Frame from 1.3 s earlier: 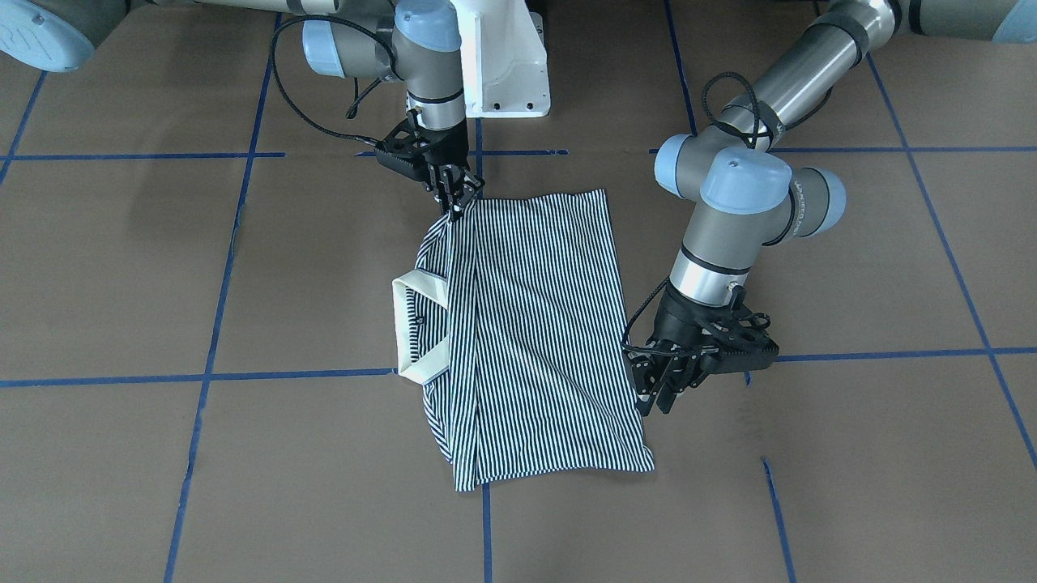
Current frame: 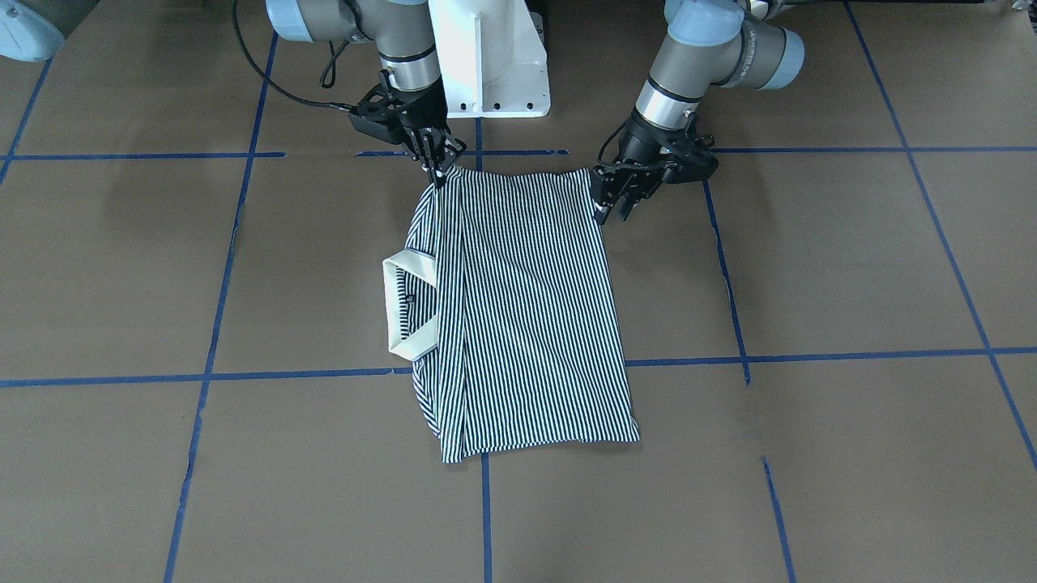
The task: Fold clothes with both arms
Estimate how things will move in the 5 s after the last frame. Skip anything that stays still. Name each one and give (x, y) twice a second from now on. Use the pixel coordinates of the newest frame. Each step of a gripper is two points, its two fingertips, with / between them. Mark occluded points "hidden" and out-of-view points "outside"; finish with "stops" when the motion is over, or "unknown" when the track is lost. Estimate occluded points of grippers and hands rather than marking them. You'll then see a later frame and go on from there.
striped shirt with white collar: (517, 314) (517, 314) (517, 314) (517, 314) (517, 313) (508, 304) (498, 301) (508, 329) stops
robot's left gripper: (618, 226)/(598, 228) (597, 192)/(578, 197) (591, 182)/(573, 187) (591, 181)/(577, 185) (578, 175)/(578, 175) (565, 132)/(564, 132) (585, 235)/(584, 235) (619, 339)/(618, 339) (669, 418)/(650, 423) (749, 425)/(729, 424) (988, 421)/(964, 414)
robot's right gripper: (442, 186)/(440, 185) (442, 184)/(440, 184) (442, 184)/(441, 184) (443, 184)/(441, 183) (442, 182)/(440, 181) (419, 144)/(417, 143) (423, 238)/(421, 236) (447, 364)/(443, 361) (437, 440)/(395, 413) (318, 463)/(263, 438) (55, 471)/outside

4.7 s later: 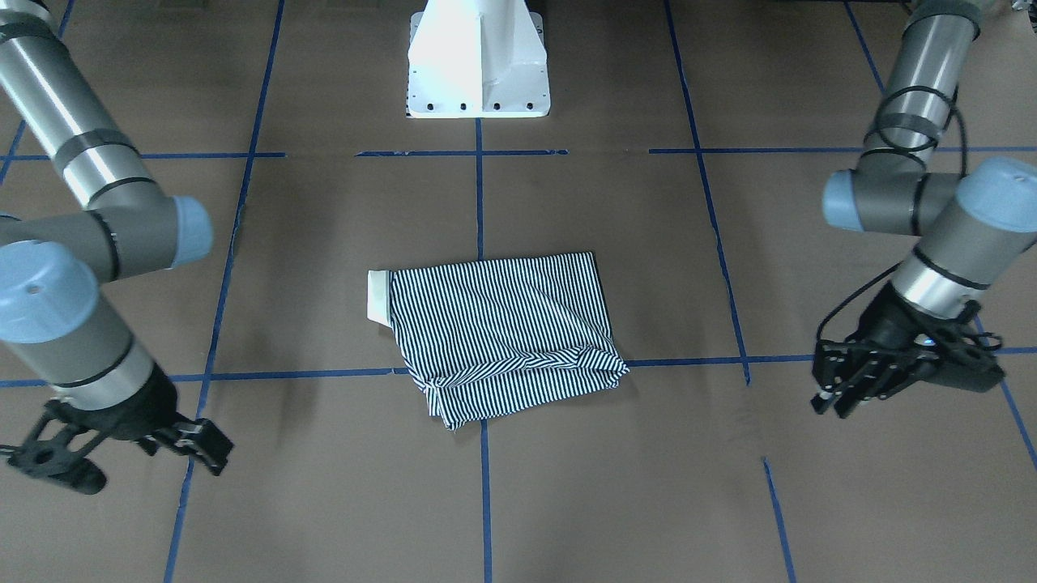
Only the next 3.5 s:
robot's left gripper: (834, 422)/(812, 418) outside outside outside outside outside outside outside
robot's right gripper: (228, 469)/(168, 451) outside outside outside outside outside outside outside

